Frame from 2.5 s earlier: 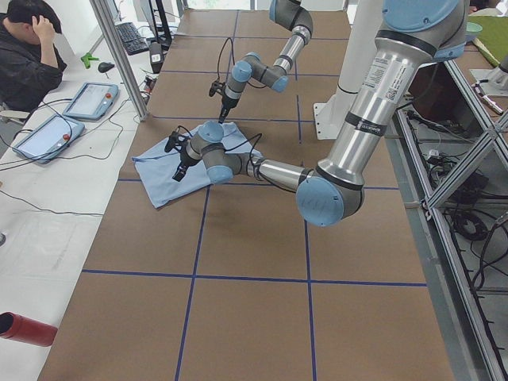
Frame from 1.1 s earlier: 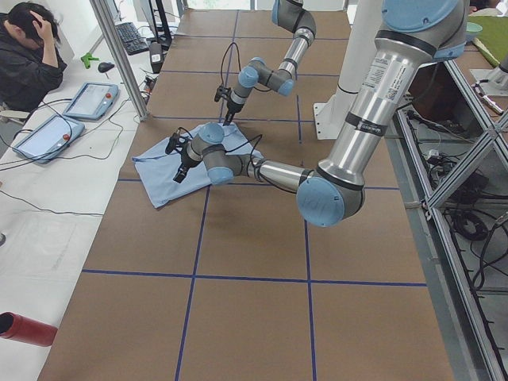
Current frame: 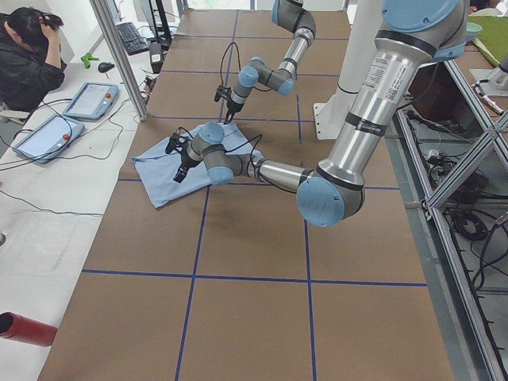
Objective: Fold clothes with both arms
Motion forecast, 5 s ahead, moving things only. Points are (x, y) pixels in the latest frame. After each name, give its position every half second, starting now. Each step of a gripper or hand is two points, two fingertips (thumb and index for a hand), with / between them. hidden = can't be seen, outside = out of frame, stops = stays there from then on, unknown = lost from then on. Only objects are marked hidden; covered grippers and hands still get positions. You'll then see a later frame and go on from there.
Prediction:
light blue shirt: (194, 161) (211, 148) (228, 134) (242, 124) (248, 124) stops
person's right hand: (42, 26)/(43, 17) (38, 26)/(39, 17) (34, 25)/(35, 17) (34, 24)/(38, 18) (47, 24)/(59, 21) (42, 24)/(53, 21) (26, 25)/(32, 20) (10, 26)/(10, 19) (23, 30)/(26, 24) (40, 34)/(47, 31) (49, 36)/(58, 34)
robot's right gripper: (225, 124)/(225, 124) (230, 115)/(230, 115) (251, 103)/(251, 103) (277, 98)/(277, 98) (288, 102)/(288, 102) (288, 105)/(287, 100) (291, 107)/(285, 97) (291, 108)/(284, 99) (291, 109)/(284, 100) (293, 110)/(285, 101) (294, 113)/(287, 104)

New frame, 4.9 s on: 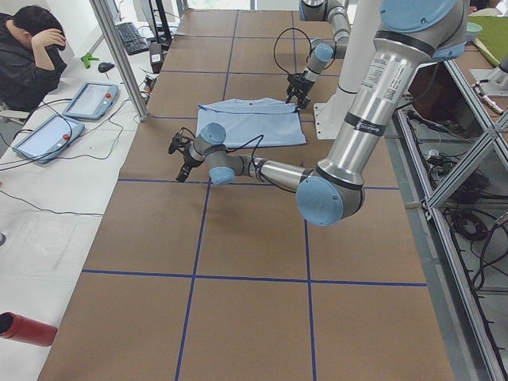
person's right hand: (54, 37)/(64, 36) (21, 30)/(23, 25) (21, 31)/(24, 27) (38, 36)/(52, 38) (36, 37)/(50, 38) (27, 36)/(38, 34) (18, 35)/(25, 30) (16, 35)/(18, 27) (15, 35)/(13, 25) (15, 34)/(9, 23) (13, 32)/(8, 22)
robot's right gripper: (294, 112)/(287, 104) (291, 111)/(288, 107) (291, 111)/(288, 107) (291, 111)/(288, 108) (293, 112)/(290, 108) (294, 112)/(290, 109) (293, 112)/(290, 109) (290, 110)/(290, 110) (284, 103)/(284, 102) (286, 97)/(286, 97) (291, 96)/(291, 96)

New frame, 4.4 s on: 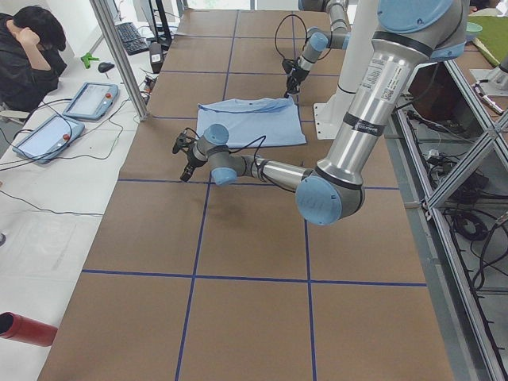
person's right hand: (15, 35)/(9, 23) (13, 33)/(8, 22) (12, 30)/(7, 22) (11, 29)/(7, 21) (10, 29)/(8, 21) (10, 29)/(8, 21) (21, 32)/(22, 26) (43, 38)/(49, 37) (65, 44)/(76, 47) (68, 44)/(77, 47) (65, 42)/(73, 43)
robot's left gripper: (183, 178)/(190, 162) (183, 178)/(191, 162) (183, 178)/(191, 162) (184, 176)/(192, 160) (197, 162)/(202, 144) (241, 152)/(242, 133) (274, 149)/(270, 132) (289, 146)/(285, 135) (301, 145)/(297, 134) (307, 145)/(302, 134) (307, 144)/(303, 134)
robot's right gripper: (285, 98)/(285, 97) (290, 96)/(290, 96) (292, 97)/(292, 97) (288, 96)/(287, 91) (279, 88)/(280, 85) (275, 87)/(278, 86) (267, 87)/(272, 86) stops

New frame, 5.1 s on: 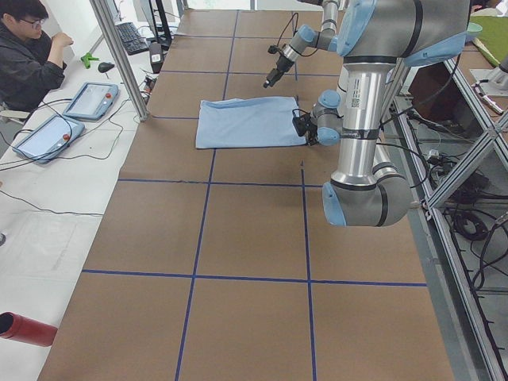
green-handled reacher stick: (98, 44) (95, 44) (92, 44) (89, 44) (88, 44) stops
person's right hand: (65, 41)/(72, 43) (66, 48)/(72, 50) (66, 56)/(72, 58) (67, 63)/(72, 65) (65, 61)/(71, 65) (63, 61)/(70, 64) (61, 63)/(67, 66) (59, 66)/(65, 67) (58, 67)/(64, 67) stops
robot's left gripper: (307, 144)/(303, 135) (306, 144)/(302, 135) (303, 138)/(303, 138) (303, 139)/(302, 138) (302, 139)/(302, 139) (302, 139)/(302, 139) (302, 138)/(302, 138) (302, 138)/(302, 138) (302, 138)/(302, 138) (302, 125)/(302, 125) (306, 110)/(306, 110)
robot's right gripper: (264, 88)/(269, 86) (264, 88)/(269, 87) (265, 90)/(271, 89) (274, 97)/(281, 95) (286, 101)/(292, 98) (291, 105)/(297, 101) (291, 108)/(297, 104) (289, 108)/(294, 106) (290, 108)/(291, 108) (288, 101)/(288, 100) (290, 88)/(290, 88)

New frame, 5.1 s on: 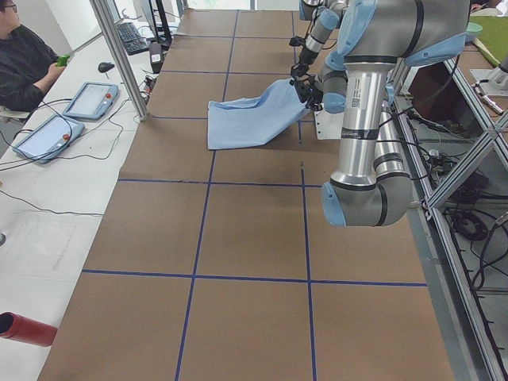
light blue shirt: (256, 117) (265, 117) (260, 120) (257, 122) (255, 124) (253, 124) (250, 124) stops
green-handled reacher stick: (85, 44) (85, 44) (84, 43) (84, 42) (82, 42) (79, 42) (77, 42) (70, 41) (59, 38) (38, 42) (23, 48)
person's right hand: (56, 64)/(64, 65) (56, 63)/(65, 64) (55, 60)/(65, 62) (54, 59)/(64, 62) (51, 60)/(61, 63) (50, 60)/(59, 64) (48, 61)/(58, 65) (44, 62)/(55, 65) (39, 63)/(49, 65) (33, 64)/(42, 63) (33, 65)/(41, 61)
robot's left gripper: (307, 108)/(307, 108) (306, 95)/(306, 94) (280, 103)/(280, 103) (258, 117)/(258, 117) (243, 134)/(243, 134) (234, 133)/(234, 133) (229, 134)/(229, 134) (227, 137)/(227, 128) (228, 137)/(229, 122) stops
robot's right gripper: (290, 85)/(291, 85) (293, 71)/(294, 71) (269, 79)/(270, 79) (246, 97)/(247, 97) (239, 107)/(240, 106) (237, 107)/(238, 106) (237, 107)/(238, 106) (233, 106)/(239, 102) (238, 109)/(243, 100) (234, 109)/(237, 98) (216, 96)/(219, 84)

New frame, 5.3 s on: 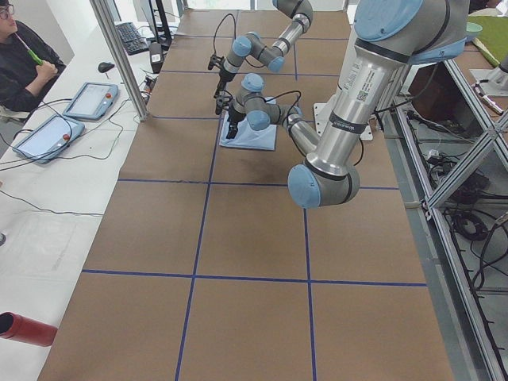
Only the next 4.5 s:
green-handled reacher stick: (26, 48) (27, 48) (30, 49) (33, 52) stops
person's right hand: (37, 67)/(46, 62) (39, 69)/(48, 64) (43, 73)/(52, 69) (49, 79)/(56, 76) (46, 88)/(52, 86) (40, 98)/(45, 97) outside outside outside outside
robot's right gripper: (215, 98)/(219, 87) (225, 105)/(229, 95) (231, 107)/(233, 102) (232, 107)/(233, 102) (234, 109)/(235, 103) (235, 109)/(235, 103) (236, 109)/(235, 104) (231, 103)/(231, 103) (227, 96)/(227, 96) (227, 97)/(227, 92)

